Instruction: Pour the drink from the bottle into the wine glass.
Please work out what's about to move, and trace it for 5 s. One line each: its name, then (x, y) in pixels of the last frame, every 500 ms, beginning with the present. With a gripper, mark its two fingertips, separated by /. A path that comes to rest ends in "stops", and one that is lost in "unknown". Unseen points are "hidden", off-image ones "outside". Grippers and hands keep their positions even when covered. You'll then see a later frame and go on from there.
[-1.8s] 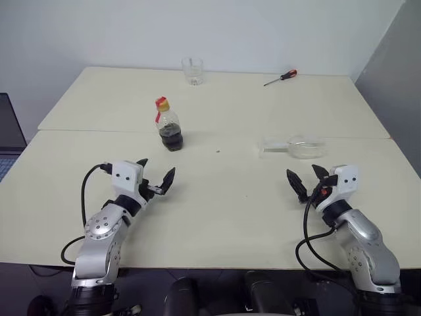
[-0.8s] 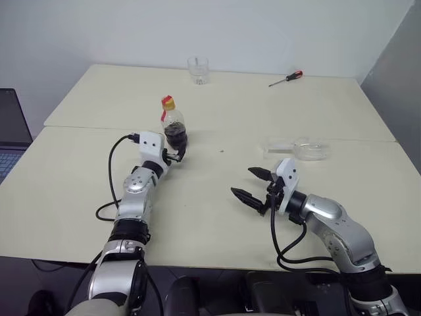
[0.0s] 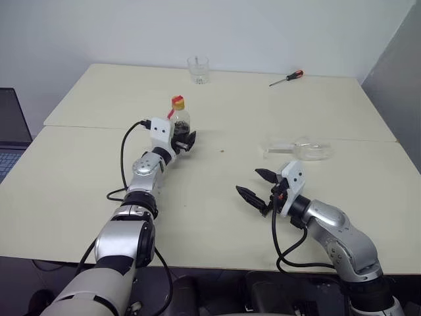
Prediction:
plastic bottle of dark drink: (180, 124) (181, 124) (189, 125) (214, 130) (239, 141) (251, 146) (251, 147) (255, 147) (257, 149) (255, 150) (256, 152)
yellow and red bottle cap: (178, 101) (177, 101) (186, 102) (213, 105) (243, 116) (257, 122) (257, 124) (262, 123) (265, 125) stops
left gripper: (170, 125)/(196, 131) (172, 123)/(195, 126) (181, 122)/(200, 124) (206, 125)/(224, 129) (235, 137)/(250, 145) (248, 144)/(262, 152) (249, 144)/(262, 152) (252, 143)/(266, 151) (255, 143)/(269, 152) (257, 144)/(269, 153) (258, 146)/(271, 157)
right gripper: (236, 186)/(255, 170) (241, 185)/(261, 169) (256, 169)/(279, 159) (265, 148)/(293, 142) (244, 129)/(273, 121) (238, 118)/(268, 112) (246, 124)/(266, 121) (252, 125)/(270, 121) (258, 124)/(280, 119) (265, 126)/(294, 118) (253, 128)/(286, 124)

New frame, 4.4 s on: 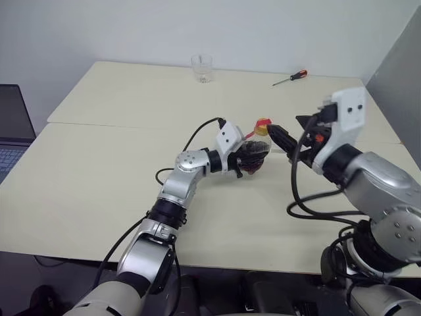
plastic bottle of dark drink: (255, 150) (256, 152) (257, 153) (259, 154) (260, 155) (262, 156) (260, 157) (259, 159) (261, 159) stops
yellow and red bottle cap: (264, 125) (265, 126) (266, 128) (268, 130) (269, 131) (270, 131) (268, 133) (266, 134) (269, 134) (270, 137) (273, 134)
left gripper: (257, 144)/(269, 153) (258, 146)/(270, 156) (259, 147)/(272, 158) (261, 148)/(272, 159) (261, 149)/(273, 159) (262, 149)/(274, 160) (261, 151)/(273, 161) (260, 152)/(272, 162) (263, 152)/(276, 163) stops
right gripper: (267, 125)/(295, 117) (255, 127)/(287, 123) (252, 129)/(284, 126) (258, 128)/(284, 127) (260, 128)/(281, 127) (262, 129)/(277, 128) (261, 133)/(271, 127) (261, 140)/(266, 127) (268, 145)/(282, 124) (270, 135)/(299, 118) (263, 133)/(296, 129)

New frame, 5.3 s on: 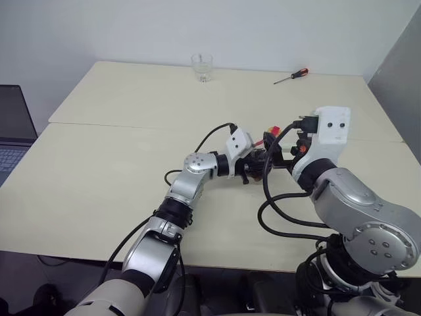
plastic bottle of dark drink: (264, 157) (264, 157) (268, 159) (254, 163) (262, 161) (265, 159) (267, 162) (270, 161) (268, 161) (270, 163) (262, 161)
yellow and red bottle cap: (274, 133) (274, 132) (278, 134) (260, 140) (270, 138) (272, 136) (275, 138) (278, 138) (276, 138) (278, 139) (268, 137)
left gripper: (265, 150)/(277, 161) (265, 150)/(277, 161) (268, 151)/(282, 162) (255, 156)/(268, 167) (264, 155)/(276, 165) (268, 153)/(281, 163) (270, 156)/(283, 167) (272, 155)/(285, 166) (270, 154)/(284, 165) (271, 157)/(284, 168) (262, 155)/(274, 165)
right gripper: (264, 133)/(296, 130) (266, 134)/(282, 132) (270, 139)/(282, 130) (257, 147)/(260, 133) (257, 159)/(257, 138) (274, 144)/(284, 113) (262, 134)/(288, 119) (255, 130)/(288, 123) (258, 125)/(289, 123) (266, 137)/(295, 133) (278, 155)/(307, 148)

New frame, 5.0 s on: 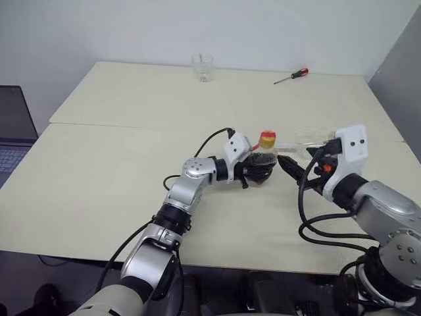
yellow and red bottle cap: (268, 137) (268, 136) (268, 136) (269, 136) (270, 136) (273, 136) (272, 136) (274, 137) (285, 142) (321, 166) (356, 190)
right gripper: (278, 155)/(307, 148) (252, 145)/(281, 137) (245, 134)/(274, 128) (247, 127)/(276, 123) (251, 127)/(279, 123) (255, 129)/(283, 125) (259, 132)/(284, 128) (262, 137)/(281, 134) (275, 142)/(292, 139) (313, 165)/(326, 162) (352, 187)/(361, 184)

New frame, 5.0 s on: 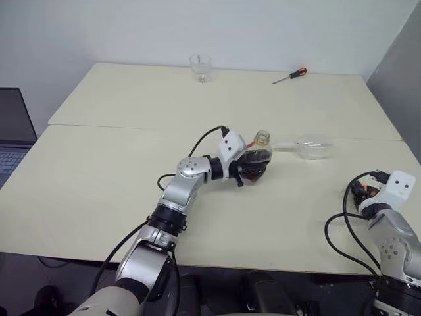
plastic bottle of dark drink: (257, 158) (230, 147) (194, 133) (159, 127) (139, 132) stops
left gripper: (258, 151)/(270, 161) (227, 142)/(242, 149) (187, 130)/(204, 134) (149, 125)/(168, 127) (130, 129)/(149, 130) (123, 131)/(150, 132) (130, 157)/(162, 165) (165, 162)/(190, 173) (189, 158)/(209, 174) (212, 153)/(228, 175) (210, 154)/(226, 175)
right gripper: (352, 187)/(361, 184) (304, 177)/(322, 171) (252, 169)/(272, 151) (225, 155)/(246, 136) (220, 157)/(239, 137) (220, 153)/(239, 136) (251, 153)/(270, 149) (264, 151)/(281, 152) (276, 146)/(288, 149) (287, 142)/(296, 146) (288, 136)/(298, 142)

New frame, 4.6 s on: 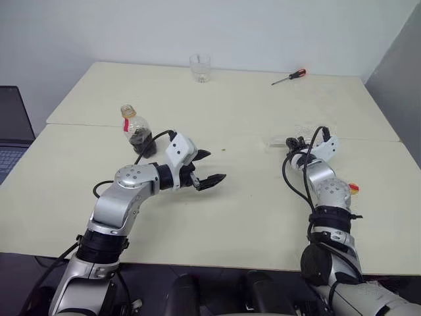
clear wine glass: (301, 139) (300, 140) (298, 141) (297, 140) (296, 140) (284, 137) (232, 121) (216, 125) (220, 134) (218, 140) (218, 143)
left gripper: (211, 153)/(227, 175) (210, 154)/(226, 175) (209, 154)/(225, 175) (207, 154)/(224, 174) (206, 154)/(222, 174) (200, 155)/(217, 175) (187, 163)/(204, 183) (177, 167)/(195, 186) (172, 165)/(192, 184) (170, 162)/(190, 180) (156, 165)/(178, 179)
right gripper: (287, 140)/(300, 138) (288, 134)/(298, 143) (289, 129)/(296, 148) (284, 128)/(289, 152) (274, 129)/(279, 149) (267, 135)/(272, 144) (223, 133)/(232, 135) (210, 139)/(221, 139) (213, 147)/(224, 146) (208, 160)/(222, 153) (223, 179)/(237, 162)

